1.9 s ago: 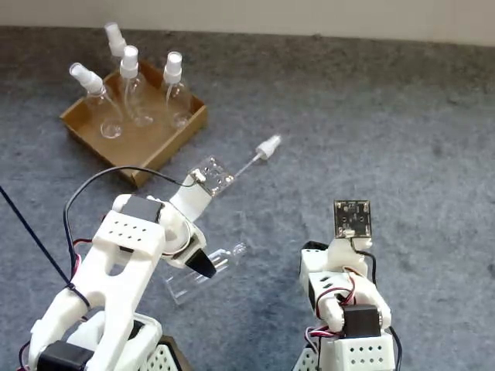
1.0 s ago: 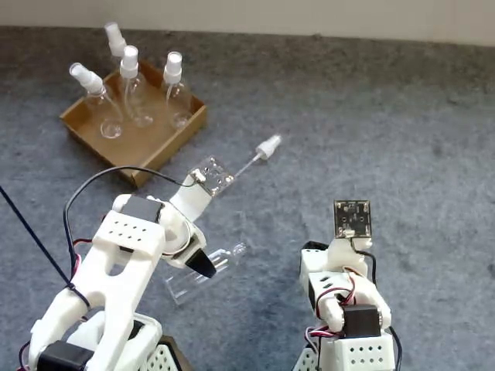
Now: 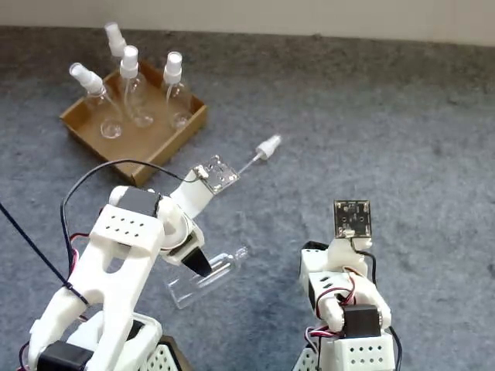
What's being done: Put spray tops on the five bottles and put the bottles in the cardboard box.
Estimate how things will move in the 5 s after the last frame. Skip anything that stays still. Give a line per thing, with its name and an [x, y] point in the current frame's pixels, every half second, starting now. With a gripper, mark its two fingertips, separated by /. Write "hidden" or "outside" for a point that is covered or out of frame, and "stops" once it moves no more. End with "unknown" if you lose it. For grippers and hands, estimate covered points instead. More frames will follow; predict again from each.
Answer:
left gripper: [180, 251]/[208, 275] [179, 252]/[207, 277] [179, 252]/[207, 277] [179, 252]/[207, 277] [179, 252]/[207, 277] [179, 252]/[207, 277] [179, 248]/[208, 274] [178, 242]/[208, 268] [193, 244]/[216, 286] [206, 249]/[224, 300] [208, 254]/[228, 297]

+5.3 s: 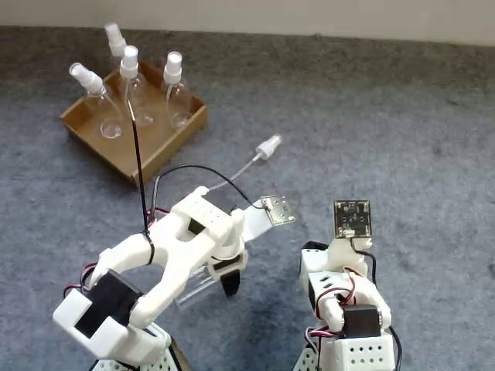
clear plastic bottle: [207, 279] [208, 263] hidden hidden hidden [198, 202] [193, 203] [180, 197] [172, 194] stops
left gripper: [209, 257]/[231, 295] [211, 249]/[231, 282] [217, 220]/[245, 250] [196, 181]/[234, 211] [188, 176]/[229, 202] [184, 179]/[229, 200] [178, 179]/[225, 199] [166, 173]/[213, 189] [159, 170]/[206, 183] stops
right gripper: [306, 244]/[312, 243] [306, 244]/[312, 243] [306, 244]/[312, 243] [306, 244]/[312, 243] [310, 237]/[316, 235] [315, 228]/[321, 225] [318, 192]/[327, 191] [286, 161]/[306, 161] [267, 141]/[290, 145] [266, 140]/[285, 147] [269, 139]/[283, 145]

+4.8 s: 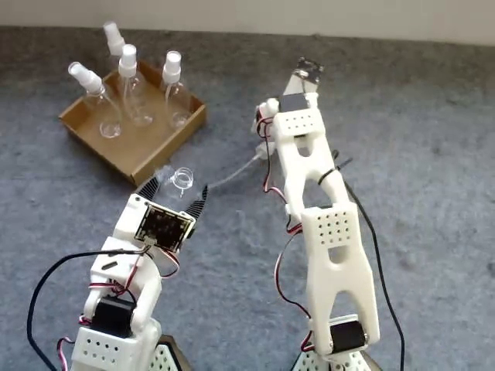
clear plastic bottle: [173, 195] [173, 195] [191, 206] [216, 222] [240, 237] [250, 257] [251, 258] [251, 258] [250, 256] [248, 253] [245, 249]
white spray top with tube: [254, 158] [271, 164] [294, 158] [317, 149] [341, 140] [349, 182] [332, 183] [316, 186] [299, 196] [285, 211] [274, 226]
left gripper: [161, 172]/[207, 185] [161, 172]/[207, 185] [180, 182]/[226, 199] [206, 196]/[250, 219] [233, 210]/[275, 238] [246, 230]/[283, 264] [247, 230]/[283, 266] [247, 231]/[283, 266] [247, 229]/[284, 263] [246, 223]/[283, 261] [246, 218]/[282, 258]
right gripper: [265, 139]/[282, 148] [272, 133]/[286, 136] [290, 118]/[310, 120] [314, 102]/[339, 104] [338, 86]/[369, 88] [357, 138]/[386, 140] [341, 145]/[366, 147] [321, 150]/[347, 150] [302, 164]/[326, 161] [287, 188]/[310, 182] [277, 212]/[299, 203]

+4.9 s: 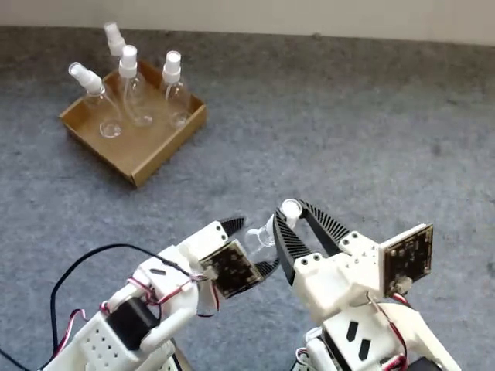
clear plastic bottle: [245, 249] [244, 248] [243, 247] [239, 241] [233, 231] [206, 194] [215, 158] [240, 151] [266, 158] [277, 170] [272, 173]
white spray top with tube: [275, 226] [273, 228] [271, 230] [265, 225] [255, 215] [224, 176] [235, 137] [248, 116] [268, 117] [275, 131] [262, 139]
left gripper: [246, 218]/[282, 258] [247, 217]/[282, 258] [249, 216]/[282, 257] [242, 211]/[277, 248] [231, 203]/[271, 233] [200, 168]/[244, 192] [207, 129]/[254, 156] [230, 116]/[275, 133] [255, 124]/[299, 136] [263, 137]/[309, 148] [253, 142]/[299, 151]
right gripper: [277, 211]/[299, 202] [276, 217]/[300, 205] [276, 223]/[301, 208] [280, 223]/[310, 205] [287, 220]/[325, 199] [281, 207]/[288, 206] [267, 203]/[273, 201] [259, 201]/[264, 199] [252, 206]/[258, 204] [254, 210]/[260, 207] [260, 208]/[265, 206]

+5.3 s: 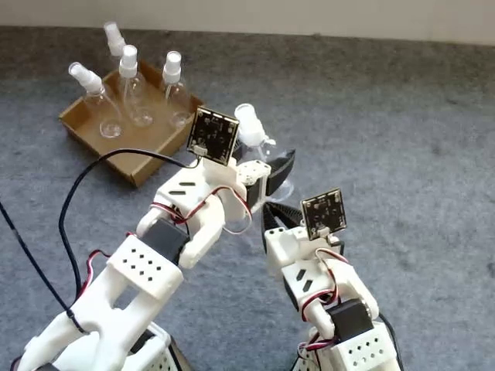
clear plastic bottle: [268, 170] [178, 135] [151, 129] [124, 124] [128, 134] [135, 141] stops
white spray top with tube: [256, 138] [166, 107] [139, 102] [111, 97] [118, 110] [128, 121] stops
left gripper: [247, 141]/[295, 150] [157, 109]/[203, 111] [129, 104]/[172, 102] [101, 99]/[142, 94] [109, 111]/[148, 107] [118, 121]/[152, 118] [116, 121]/[155, 121] [109, 120]/[154, 120] [107, 126]/[155, 127] [110, 141]/[162, 146] [113, 156]/[168, 166]
right gripper: [264, 205]/[269, 202] [266, 213]/[271, 211] [266, 213]/[271, 211] [266, 213]/[271, 211] [266, 213]/[271, 211] [266, 213]/[271, 211] [266, 213]/[271, 211] [267, 209]/[273, 207] [275, 207]/[281, 206] [293, 210]/[299, 208] [311, 212]/[317, 211]

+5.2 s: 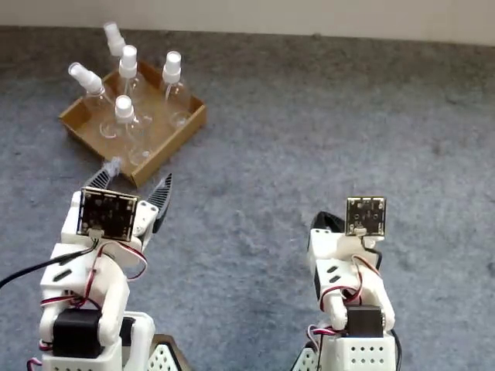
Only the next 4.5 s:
left gripper: [114, 162]/[171, 173] [126, 180]/[178, 190] [132, 189]/[181, 201] [134, 192]/[181, 205] [134, 192]/[181, 205] [135, 195]/[182, 208] stops
right gripper: [318, 213]/[324, 212] [313, 248]/[319, 247] [312, 260]/[319, 259] stops

